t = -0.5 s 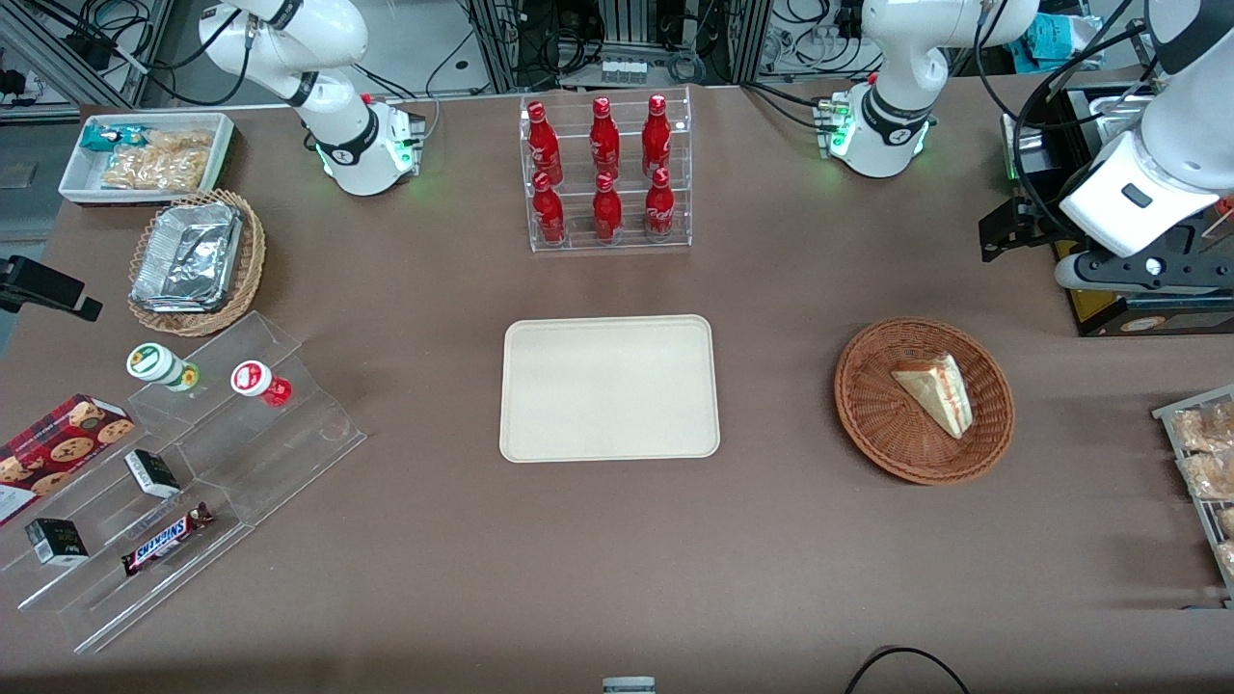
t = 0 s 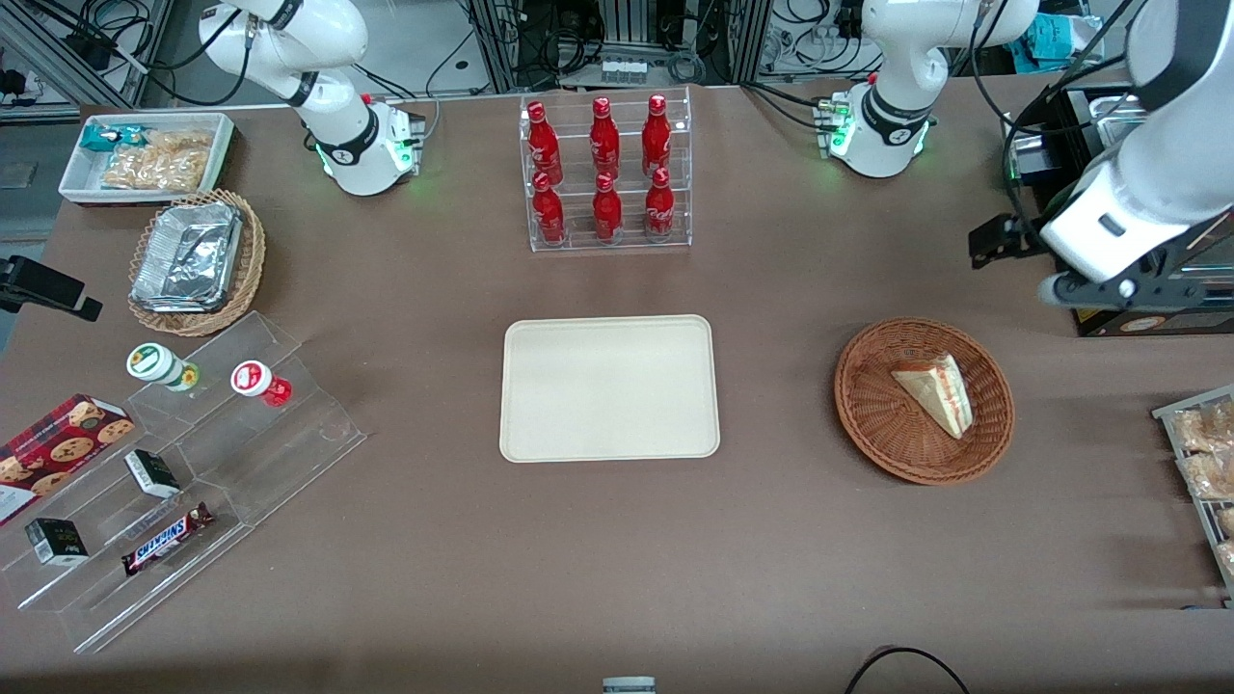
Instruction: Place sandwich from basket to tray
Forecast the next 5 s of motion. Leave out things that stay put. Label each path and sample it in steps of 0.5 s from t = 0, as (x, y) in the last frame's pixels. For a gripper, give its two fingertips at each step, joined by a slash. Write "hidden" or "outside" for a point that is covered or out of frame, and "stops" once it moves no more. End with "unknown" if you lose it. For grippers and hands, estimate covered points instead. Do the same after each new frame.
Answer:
triangular sandwich: (937, 393) (937, 393) (937, 393) (937, 393) (920, 387) (869, 382) (748, 393) (628, 403) (605, 391) stops
gripper: (976, 263)/(1053, 265) (934, 341)/(997, 342) (941, 364)/(990, 343) (922, 391)/(953, 358) (929, 375)/(939, 364) (859, 361)/(868, 358) (722, 379)/(730, 378) (625, 380)/(633, 378) (605, 375)/(613, 373) (588, 374)/(620, 369) (608, 366)/(662, 353)

